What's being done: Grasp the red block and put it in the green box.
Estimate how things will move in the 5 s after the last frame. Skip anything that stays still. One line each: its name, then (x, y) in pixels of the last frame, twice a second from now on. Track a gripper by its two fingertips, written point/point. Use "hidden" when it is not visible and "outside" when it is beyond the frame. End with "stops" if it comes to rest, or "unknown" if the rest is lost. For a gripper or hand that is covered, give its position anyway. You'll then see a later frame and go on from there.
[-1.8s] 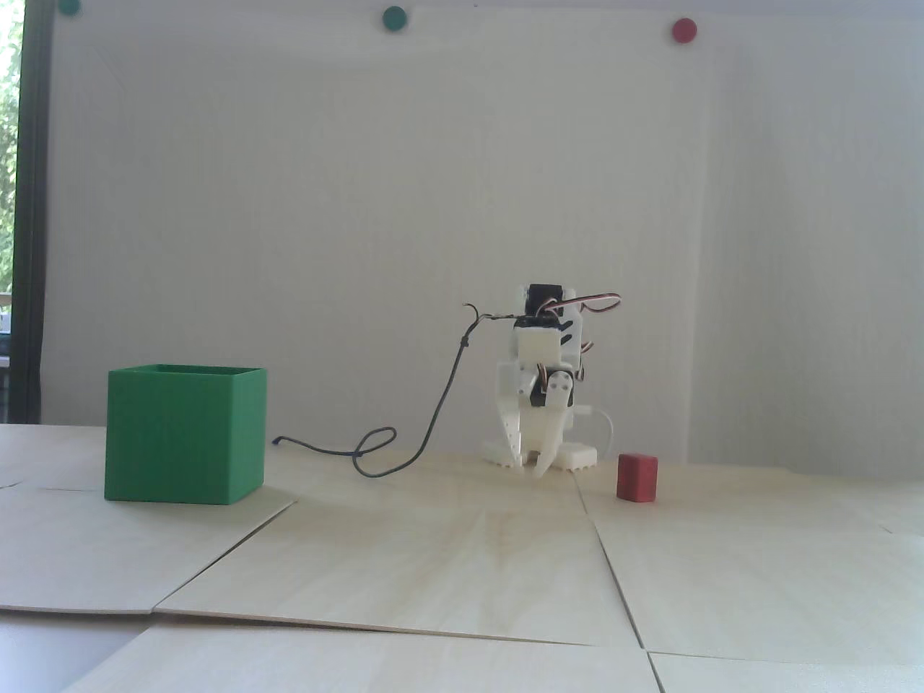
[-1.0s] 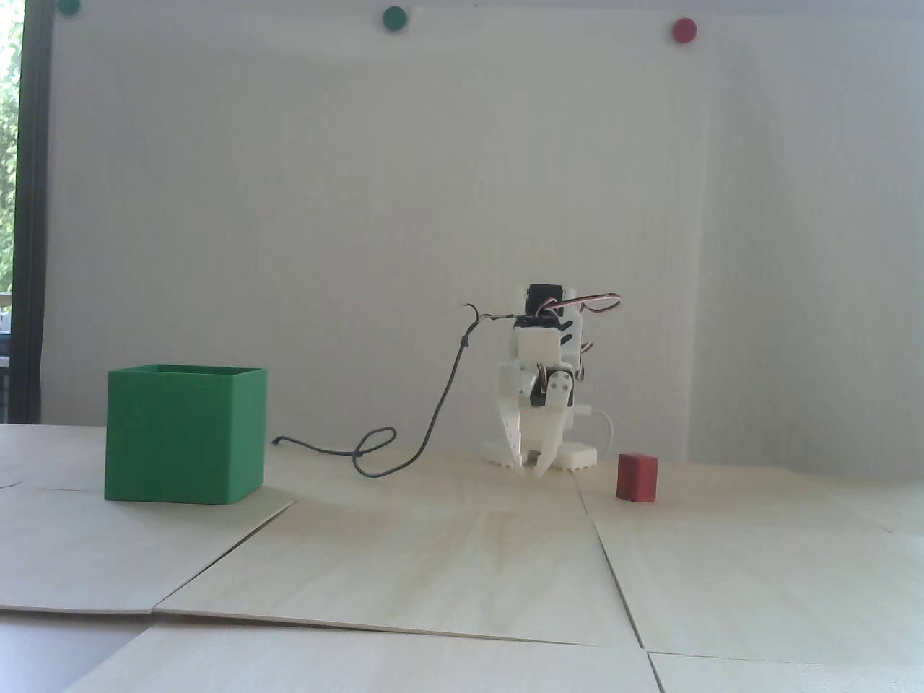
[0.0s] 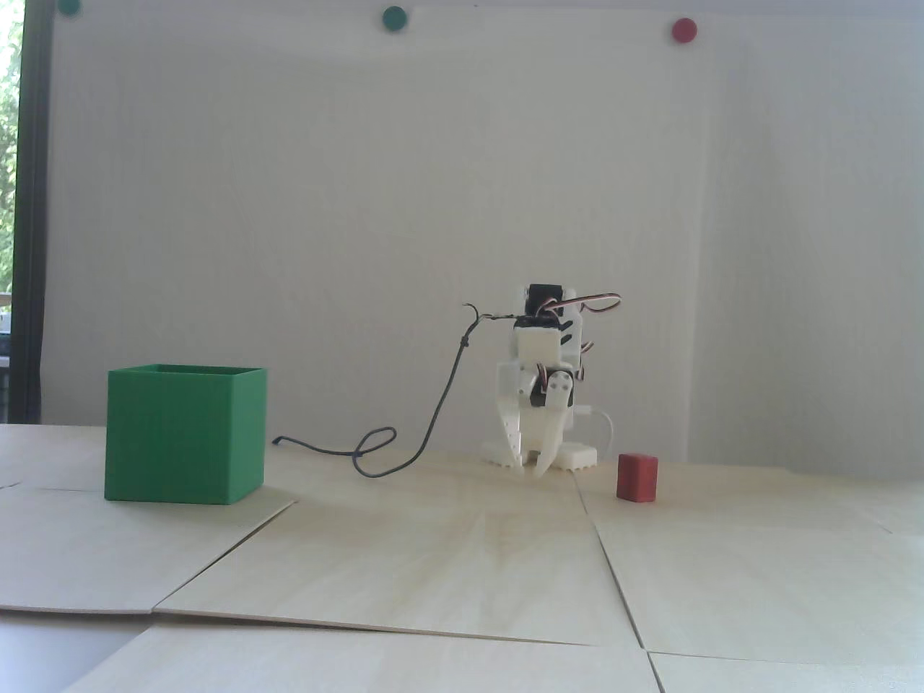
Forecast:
gripper: (528, 466)/(528, 466) (528, 466)/(528, 466) (530, 466)/(531, 466) (601, 459)/(601, 459) (652, 373)/(652, 373) (648, 387)/(648, 387) (637, 438)/(637, 438) (636, 435)/(636, 435) (635, 437)/(646, 438) (634, 464)/(666, 467) (634, 467)/(665, 470)

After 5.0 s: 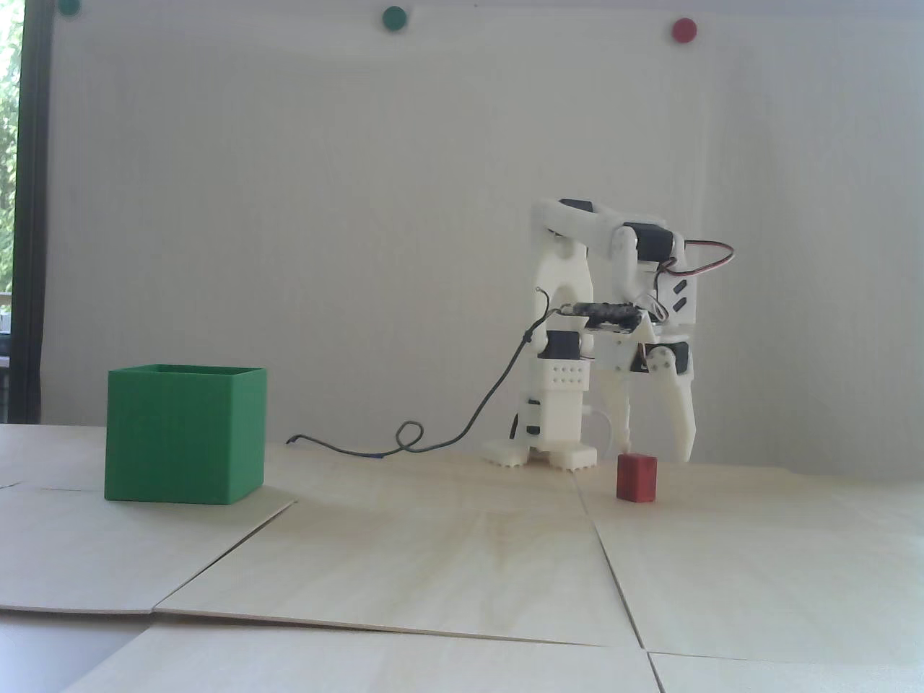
gripper: (634, 467)/(665, 470) (627, 452)/(647, 455) (608, 450)/(626, 453) (608, 451)/(642, 457) (605, 488)/(639, 498) (610, 494)/(646, 504) (615, 494)/(652, 503) (608, 491)/(644, 502) (612, 490)/(648, 500) (614, 490)/(636, 496) (606, 490)/(644, 499)

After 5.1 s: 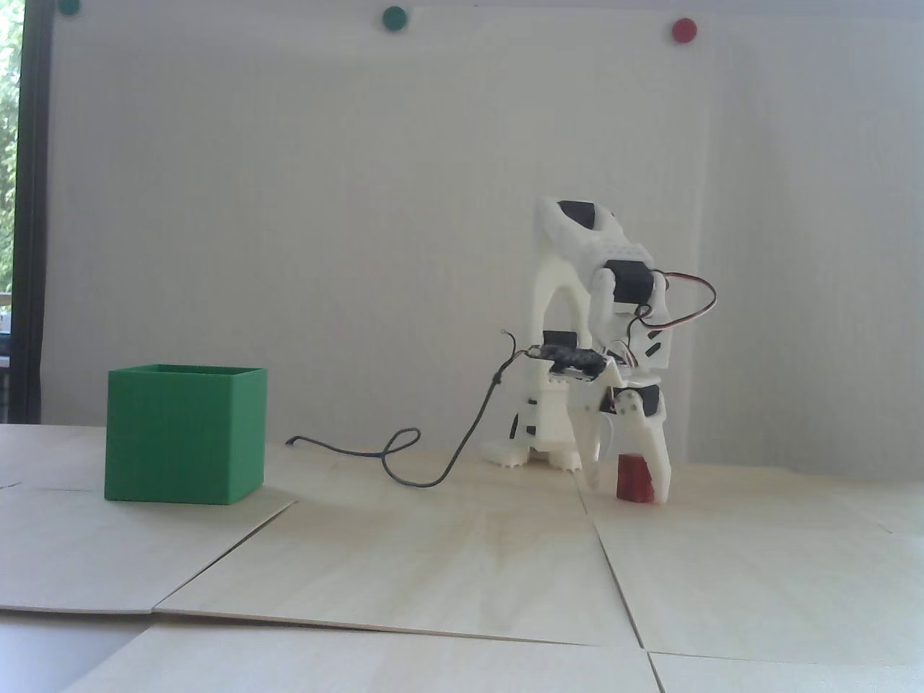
red block: (637, 478) (637, 478) (637, 478) (637, 478) (637, 478) (637, 478) (636, 478) (629, 472) (568, 435) (384, 360) (233, 250)
gripper: (601, 489)/(639, 500) (601, 490)/(634, 501) (606, 493)/(636, 502) (610, 495)/(641, 502) (614, 497)/(646, 503) (612, 476)/(644, 484) (612, 476)/(632, 481) (612, 474)/(622, 477) (574, 428)/(583, 431) (371, 300)/(370, 295) (227, 247)/(222, 237)

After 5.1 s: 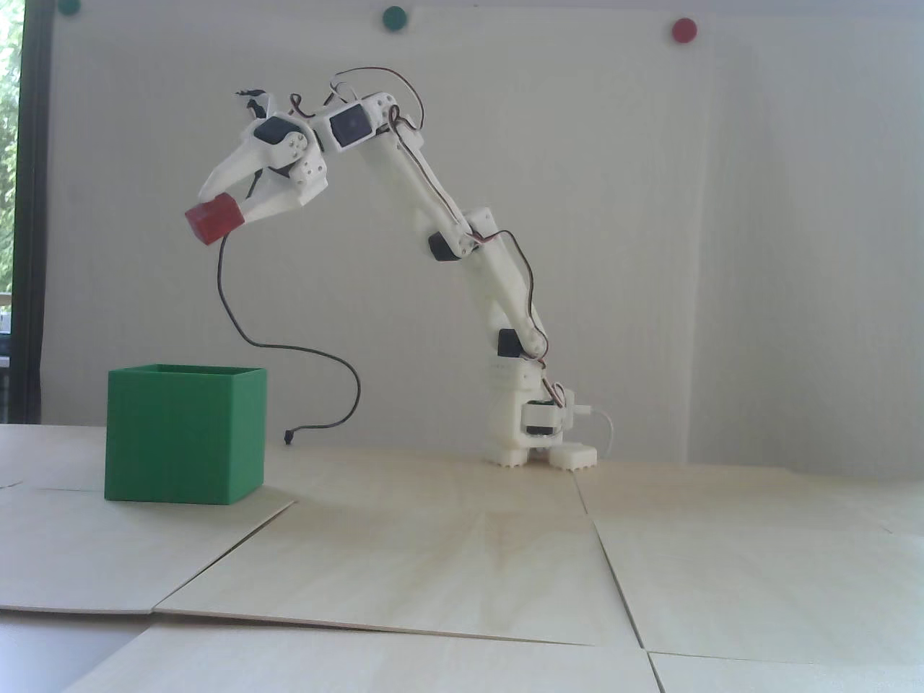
red block: (214, 218) (263, 295) (243, 307) (235, 291) (228, 274) (223, 266) (218, 274) hidden hidden hidden hidden
gripper: (212, 211)/(208, 199) (255, 289)/(249, 281) (233, 299)/(227, 291) (206, 273)/(200, 263) (226, 268)/(221, 257) (219, 253)/(216, 242) (216, 254)/(202, 217) (233, 266)/(233, 265) (399, 333)/(399, 333) (435, 299)/(435, 299) (538, 326)/(538, 326)

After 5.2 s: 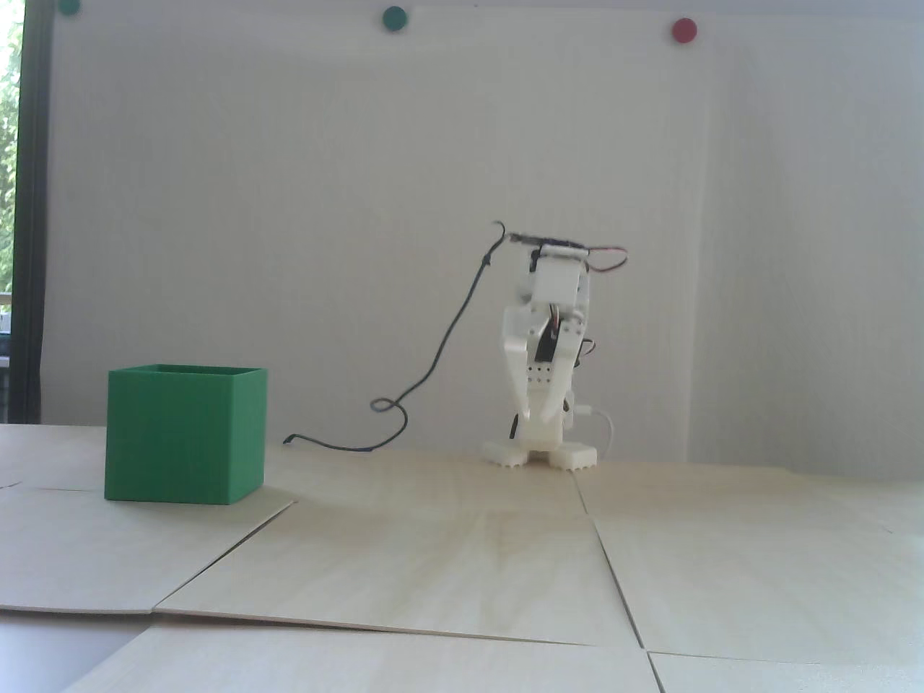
gripper: (539, 397)/(539, 397) (542, 471)/(542, 471) (539, 481)/(539, 481) stops

